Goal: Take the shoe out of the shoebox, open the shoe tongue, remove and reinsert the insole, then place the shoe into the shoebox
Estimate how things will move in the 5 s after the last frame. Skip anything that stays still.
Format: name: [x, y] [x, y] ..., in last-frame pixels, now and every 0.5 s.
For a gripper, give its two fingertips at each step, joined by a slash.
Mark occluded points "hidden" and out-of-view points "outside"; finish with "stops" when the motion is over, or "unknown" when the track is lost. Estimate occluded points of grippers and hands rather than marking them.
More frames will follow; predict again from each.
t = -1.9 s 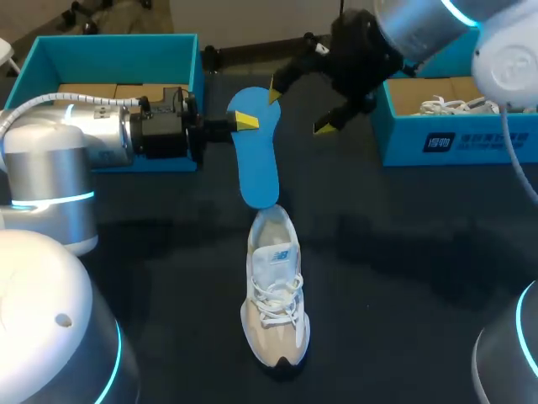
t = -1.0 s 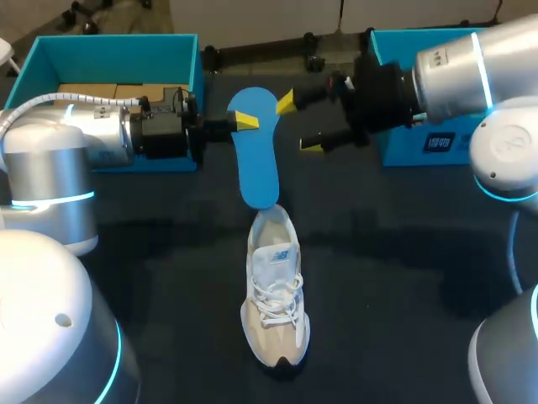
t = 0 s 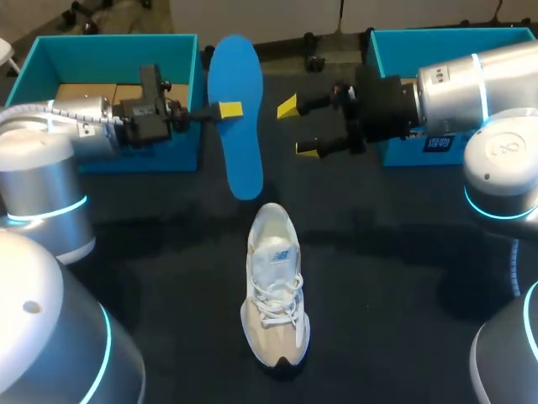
blue and black insole: [239, 112] [239, 96] [241, 97] [242, 102] [236, 111] [239, 120] [244, 129] [243, 126] [251, 127] stops
robot's left gripper: [241, 109]/[241, 109] [242, 106]/[243, 107] [244, 110]/[244, 112] [242, 107]/[242, 111] [243, 112]/[243, 115] [239, 117]/[239, 120] [241, 123]/[241, 126] [241, 121]/[241, 123] [249, 121]/[249, 123] stops
robot's right gripper: [278, 116]/[295, 147] [278, 116]/[295, 147] [278, 116]/[295, 147] [278, 115]/[294, 147] [278, 115]/[295, 147] [278, 116]/[295, 147] [278, 116]/[295, 147] [263, 122]/[281, 151] [251, 132]/[264, 153] [253, 136]/[260, 146] [252, 138]/[255, 143]

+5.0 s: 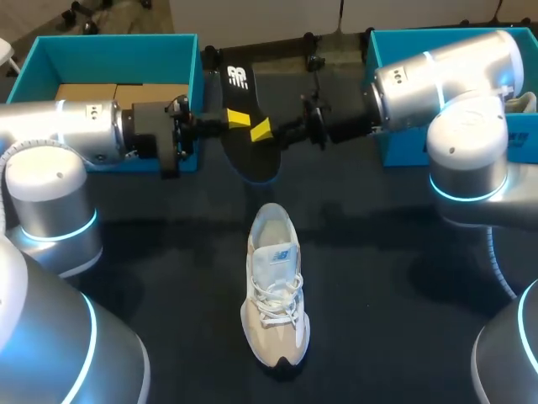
blue and black insole: [249, 126] [248, 126] [251, 126] [256, 131] [260, 135] [264, 140] [267, 144] [275, 151] [274, 156] [272, 163] [273, 164]
robot's left gripper: [249, 122]/[249, 124] [247, 123]/[247, 125] [237, 114]/[237, 131] [212, 116]/[199, 152] [206, 135]/[186, 174] [200, 133]/[174, 175] [212, 163]/[185, 202] [216, 178]/[191, 218] [213, 193]/[199, 231] [219, 194]/[206, 231] [223, 215]/[210, 253]
robot's right gripper: [252, 138]/[255, 143] [250, 141]/[251, 142] [254, 138]/[255, 139] [271, 149]/[271, 149] [267, 155]/[267, 155] [272, 157]/[273, 157] [275, 167]/[275, 167] [284, 179]/[284, 179] [277, 187]/[277, 186] [276, 188]/[277, 188] [275, 194]/[275, 194]

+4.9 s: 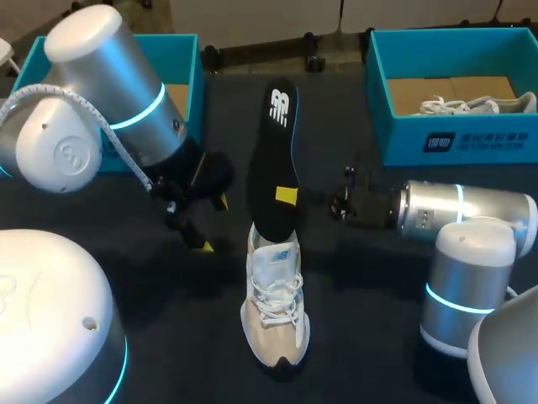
blue and black insole: [274, 163] [270, 167] [270, 167] [270, 167] [271, 170] [272, 176] [274, 186] [273, 200] [272, 210] [272, 208] [271, 205]
robot's left gripper: [221, 212]/[209, 250] [226, 223]/[214, 260] [231, 226]/[219, 263] [229, 225]/[222, 262] [231, 226]/[225, 263] stops
robot's right gripper: [276, 194]/[277, 193] [272, 196]/[272, 195] [269, 193]/[269, 193] [271, 195]/[271, 195] [273, 199]/[273, 199] [276, 202]/[276, 201] [276, 212]/[277, 211] [274, 224]/[275, 224] [272, 238]/[272, 237] [270, 236]/[272, 234] [269, 228]/[271, 225]

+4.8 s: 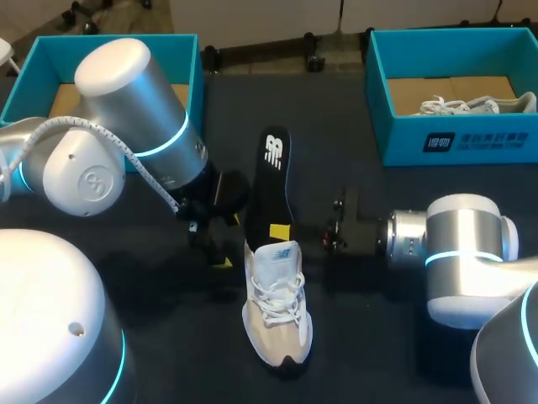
blue and black insole: [271, 205] [271, 204] [271, 209] [272, 220] [273, 227] [273, 231] [274, 232] [275, 241] [274, 249] [274, 251] [274, 256]
robot's right gripper: [270, 231]/[272, 229] [265, 220]/[267, 217] [263, 214]/[263, 214] [266, 233]/[266, 233] [263, 243]/[263, 243] [259, 232]/[261, 229] [262, 219]/[263, 217] [261, 230]/[261, 230] [263, 245]/[263, 245] [255, 231]/[256, 229] [260, 224]/[260, 224]

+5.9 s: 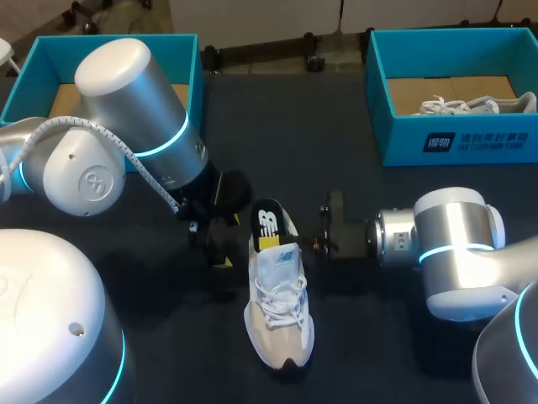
blue and black insole: [275, 268] [276, 268] [278, 279] [278, 282] [278, 282] stops
robot's left gripper: [233, 227]/[227, 265] [233, 227]/[227, 265] [233, 227]/[227, 265] [233, 227]/[227, 265] [233, 227]/[227, 265] [233, 227]/[227, 265] [233, 227]/[227, 265] [233, 227]/[227, 265] [233, 225]/[227, 262] [210, 210]/[203, 246] [190, 210]/[183, 246]
robot's right gripper: [259, 244]/[260, 243] [258, 229]/[259, 227] [262, 239]/[263, 239] [259, 240]/[261, 238] [262, 225]/[262, 224] [262, 242]/[262, 242] [260, 229]/[264, 227] [269, 220]/[275, 218] [292, 211]/[298, 211] [308, 203]/[308, 203] [320, 196]/[320, 196]

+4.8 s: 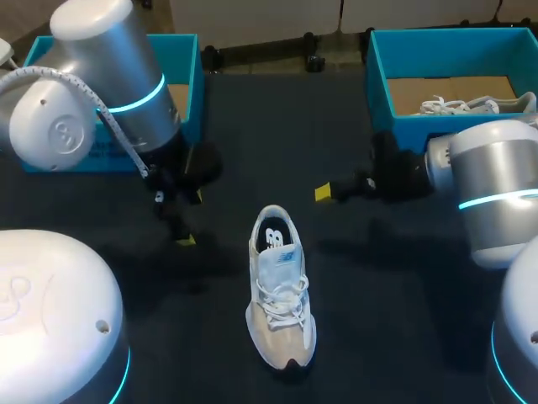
robot's left gripper: [195, 207]/[190, 242] [187, 207]/[181, 243] [176, 202]/[171, 236] [168, 197]/[164, 231] [144, 172]/[124, 206] [120, 160]/[92, 193] [104, 139]/[71, 171] [101, 131]/[69, 163] stops
robot's right gripper: [316, 197]/[316, 197] [321, 195]/[321, 195] [312, 200]/[312, 200] [311, 200]/[311, 200] [272, 209]/[272, 209] [252, 220]/[252, 220] [260, 223]/[260, 223] [264, 230]/[264, 230] [266, 231]/[266, 231] [271, 234]/[271, 234] [280, 234]/[280, 234]

